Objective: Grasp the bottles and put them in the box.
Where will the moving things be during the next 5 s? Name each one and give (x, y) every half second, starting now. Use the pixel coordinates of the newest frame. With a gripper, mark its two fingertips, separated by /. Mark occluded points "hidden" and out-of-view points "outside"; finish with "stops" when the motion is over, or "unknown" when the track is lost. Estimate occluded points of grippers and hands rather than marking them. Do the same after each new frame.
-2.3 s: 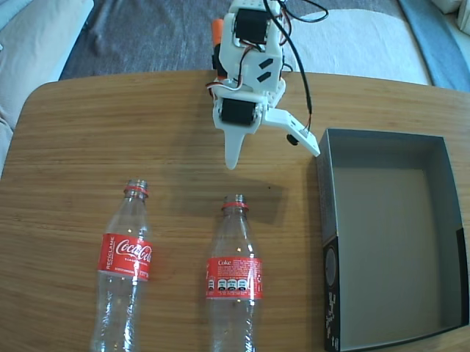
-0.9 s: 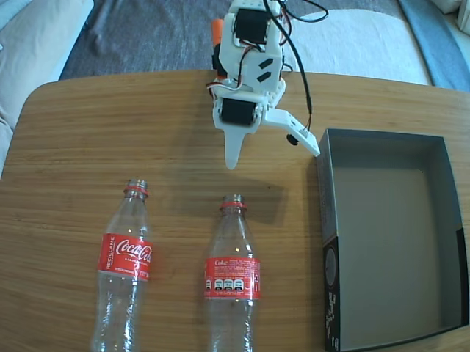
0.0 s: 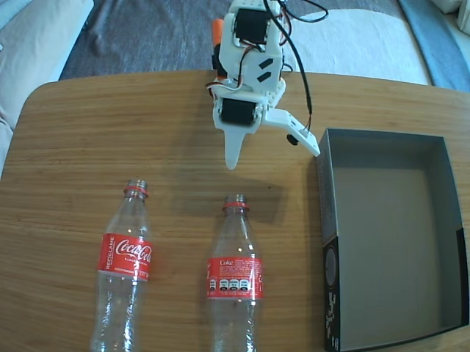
clear Coca-Cola bottle: (235, 292) (235, 292) (234, 292) (234, 292) (234, 292) (236, 292) (237, 292) (239, 292) (240, 292) (234, 293) (219, 296)
gripper: (234, 166)/(234, 166) (234, 162)/(234, 162) (234, 183)/(234, 183) (257, 195)/(279, 206) (253, 190)/(301, 197) (229, 198)/(293, 214) (218, 218)/(282, 230) (223, 215)/(283, 226) (216, 229)/(274, 236) (212, 232)/(266, 236) (211, 233)/(229, 235)

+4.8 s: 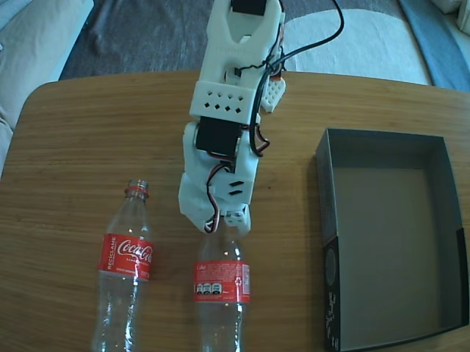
clear Coca-Cola bottle: (222, 296) (214, 298) (225, 300) (280, 293) (346, 273) (393, 244) (402, 233) (388, 248) (386, 250) (383, 249) (380, 249)
gripper: (210, 233)/(238, 236) (212, 233)/(227, 235) (215, 228)/(232, 229) (263, 203)/(282, 205) (350, 185)/(369, 186) (376, 152)/(392, 153) (371, 148)/(384, 149) (365, 161)/(379, 162) (365, 163)/(379, 164) (364, 166)/(402, 172) (342, 193)/(385, 211)

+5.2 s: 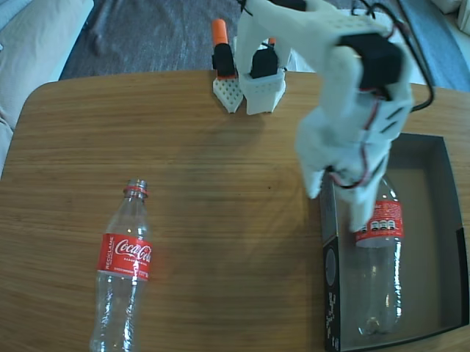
gripper: (314, 201)/(347, 227) (231, 176)/(237, 195) (164, 147)/(168, 163) (112, 170)/(138, 195) (87, 192)/(133, 224) (78, 197)/(132, 225) (107, 205)/(164, 221) (116, 207)/(173, 223) (115, 204)/(170, 221) (121, 200)/(174, 216) (115, 203)/(165, 221)

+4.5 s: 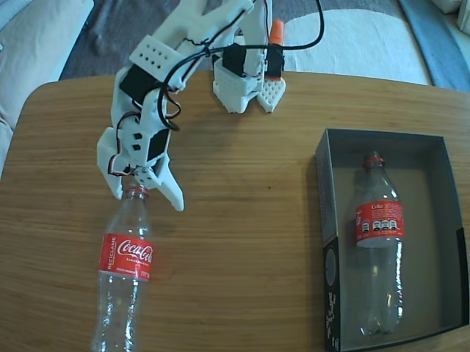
clear Coca-Cola bottle: (123, 275) (123, 275) (123, 275) (122, 275) (112, 277) (98, 279) (93, 277) (88, 276) (170, 295) (349, 275) (440, 228)
gripper: (122, 200)/(174, 216) (115, 204)/(165, 221) (109, 212)/(160, 229) (111, 213)/(155, 228) (110, 214)/(134, 222) (110, 214)/(127, 220) (112, 213)/(125, 218) (125, 209)/(139, 215) (208, 215)/(227, 222) (364, 186)/(385, 190) (422, 141)/(439, 140)

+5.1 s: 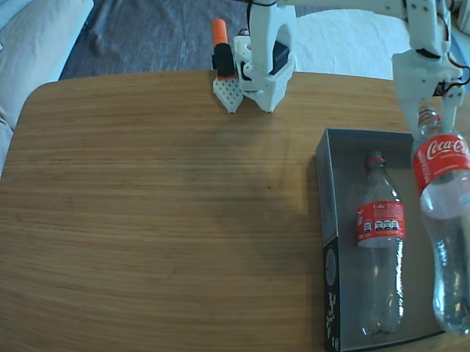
clear Coca-Cola bottle: (450, 220) (457, 227) (461, 231) (449, 239) (444, 243) (438, 245) (432, 245) (427, 251) stops
gripper: (424, 138)/(440, 137) (428, 153)/(443, 152) (431, 160)/(444, 158) (420, 167)/(433, 167) (416, 169)/(428, 169) (411, 171)/(423, 171) (409, 177)/(434, 178) (396, 193)/(419, 198) (372, 194)/(379, 198) (322, 181)/(322, 181) (286, 173)/(286, 173)

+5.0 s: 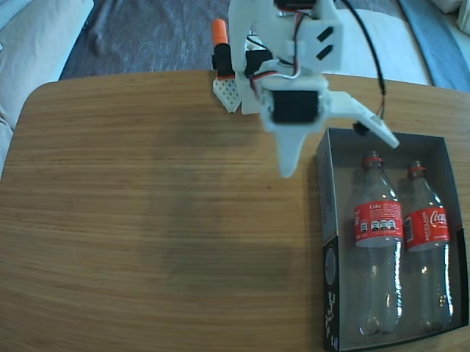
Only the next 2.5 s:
gripper: (286, 173)/(286, 173) (261, 153)/(261, 153) (248, 152)/(248, 152) (246, 156)/(246, 156) stops

